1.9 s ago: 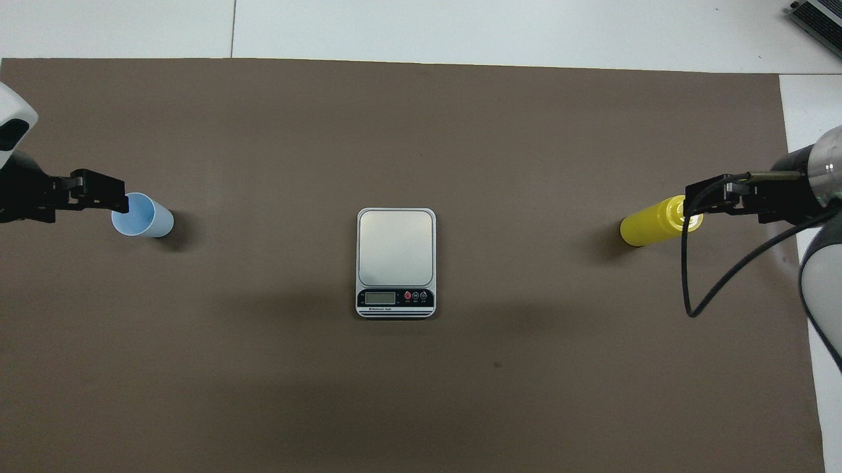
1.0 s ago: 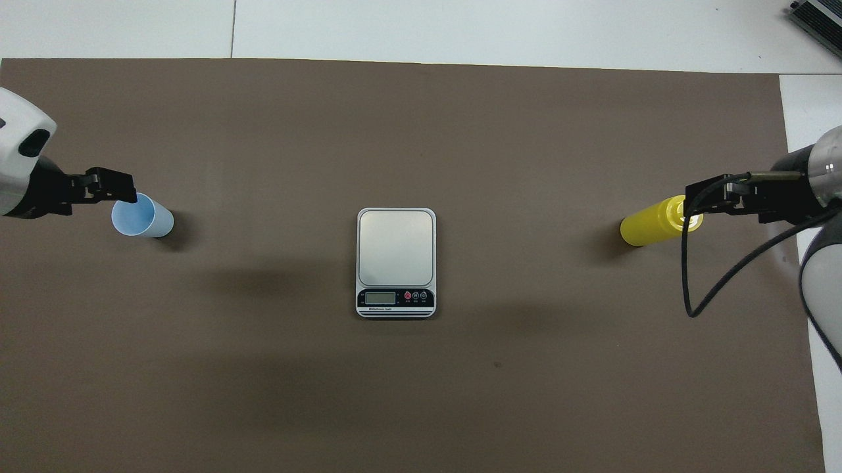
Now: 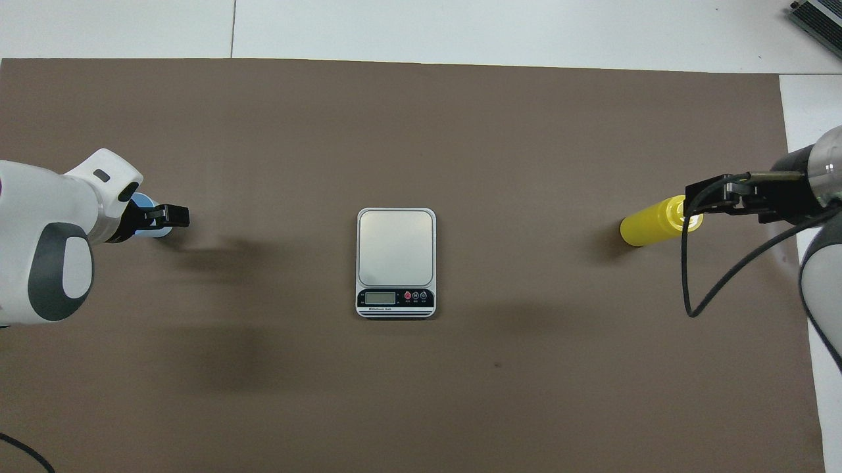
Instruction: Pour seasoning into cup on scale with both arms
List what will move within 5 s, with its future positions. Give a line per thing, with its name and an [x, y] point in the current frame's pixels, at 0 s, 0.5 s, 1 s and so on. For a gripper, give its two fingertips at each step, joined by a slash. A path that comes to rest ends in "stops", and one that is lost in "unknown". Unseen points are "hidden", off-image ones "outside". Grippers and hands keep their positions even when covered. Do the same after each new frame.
light blue cup: [142, 217] [142, 218] [143, 220] [148, 223] [185, 216] [241, 227] [282, 239] hidden hidden hidden [382, 239]
robot's left gripper: [181, 219]/[131, 226] [186, 221]/[138, 228] [178, 223]/[155, 226] [159, 219]/[156, 219] [200, 204]/[198, 205] [259, 214]/[258, 215] [299, 229]/[297, 230] [327, 233]/[326, 235] [348, 223]/[346, 225] [372, 221]/[371, 222] [390, 218]/[389, 220]

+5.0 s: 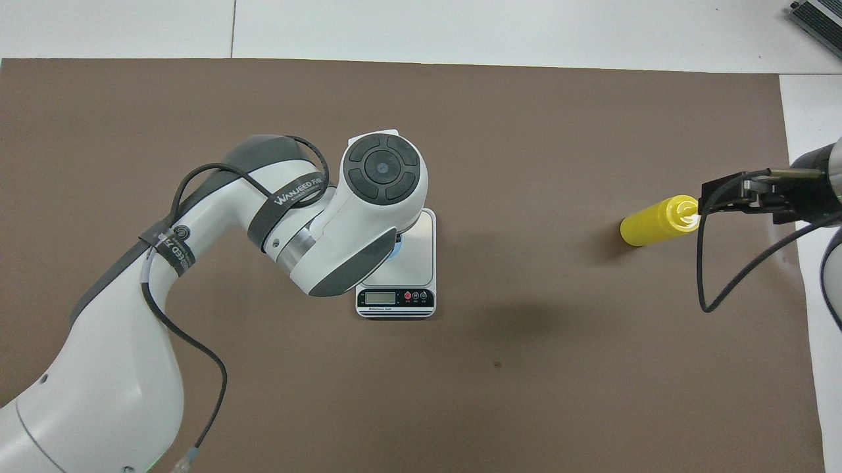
robot's left gripper: [388, 219]/[387, 221] [398, 217]/[397, 219] [398, 219]/[397, 221] [397, 221]/[396, 223] [396, 224]/[395, 225] [399, 218]/[387, 236] [391, 203]/[379, 223] [355, 181]/[340, 202] [245, 152]/[221, 172] [109, 150]/[73, 167] [85, 198]/[43, 208]
robot's right gripper: [777, 213]/[706, 206] [778, 214]/[707, 206] [775, 213]/[704, 206] [775, 213]/[704, 206] [774, 214]/[703, 208] [771, 214]/[703, 217] [773, 211]/[716, 227] [773, 221]/[733, 249] [761, 225]/[735, 259] [718, 211]/[697, 249] [680, 205]/[662, 242]

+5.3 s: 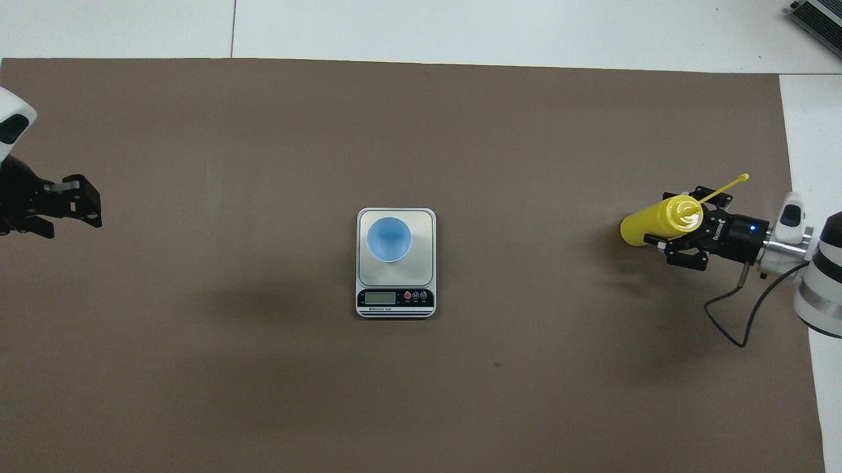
yellow squeeze bottle: [660, 221] [658, 220] [659, 216] [637, 192] [582, 177] [531, 173] [505, 181] [482, 189] [490, 202] [483, 210] [474, 215]
robot's left gripper: [92, 218]/[48, 228] [103, 220]/[51, 230] [99, 208]/[43, 216] [101, 204]/[36, 212] stops
robot's right gripper: [664, 196]/[646, 234] [658, 194]/[641, 232] [649, 199]/[639, 222] [629, 176]/[616, 196] [571, 166]/[557, 186] [529, 166]/[513, 187] [514, 168]/[499, 190] [500, 178]/[487, 201] [494, 182]/[485, 207] [485, 188]/[480, 213] [474, 192]/[475, 216]

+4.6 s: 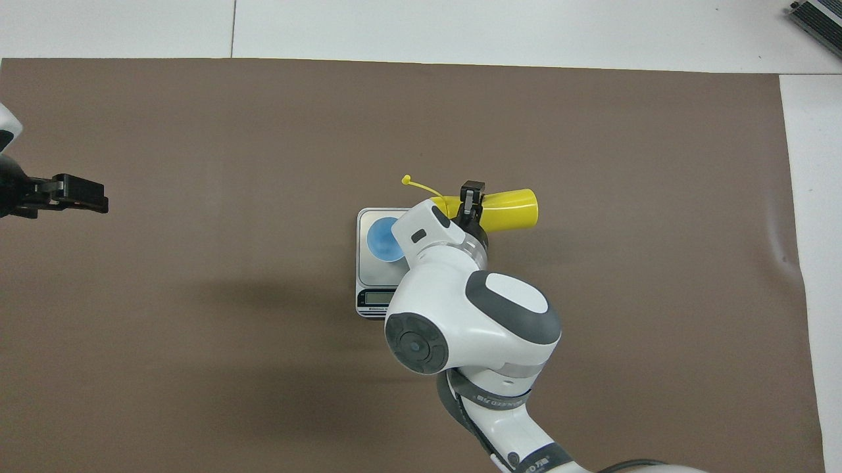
yellow squeeze bottle: [482, 213] [471, 215] [463, 217] [462, 219] [460, 218] [462, 220] [475, 216] [490, 202] [503, 191] [522, 183] [559, 179]
robot's right gripper: [479, 192]/[476, 217] [471, 193]/[472, 215] [465, 193]/[469, 213] [458, 200]/[465, 218] [458, 197]/[465, 216] [461, 200]/[462, 221] [477, 197]/[468, 220] [507, 182]/[489, 203] [527, 179]/[507, 198] [539, 174]/[518, 194] [560, 172]/[541, 192]

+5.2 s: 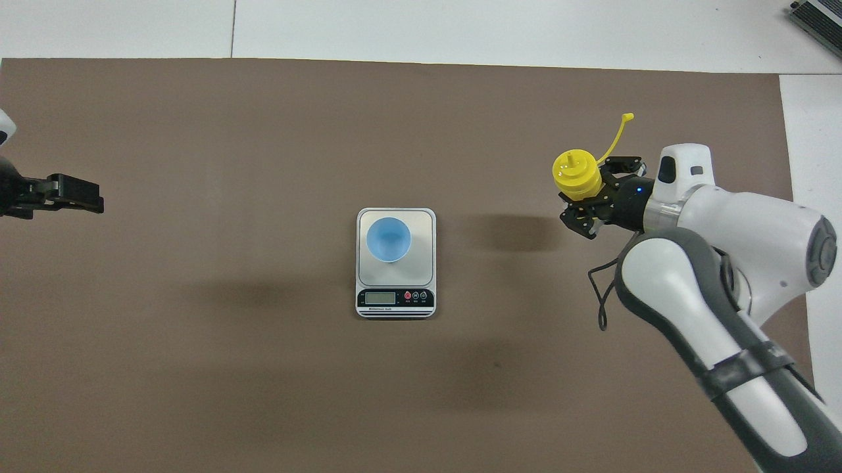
yellow squeeze bottle: [579, 180] [631, 193] [649, 208] [644, 218] [648, 223] stops
robot's right gripper: [579, 174]/[562, 195] [625, 182]/[611, 203] [638, 194]/[626, 215] [637, 199]/[624, 227] [656, 194]/[637, 233] [687, 211]/[670, 253] [738, 219]/[718, 262] [763, 223]/[726, 258] [777, 206]/[714, 221] [794, 204]/[720, 204] [788, 218]/[714, 214]

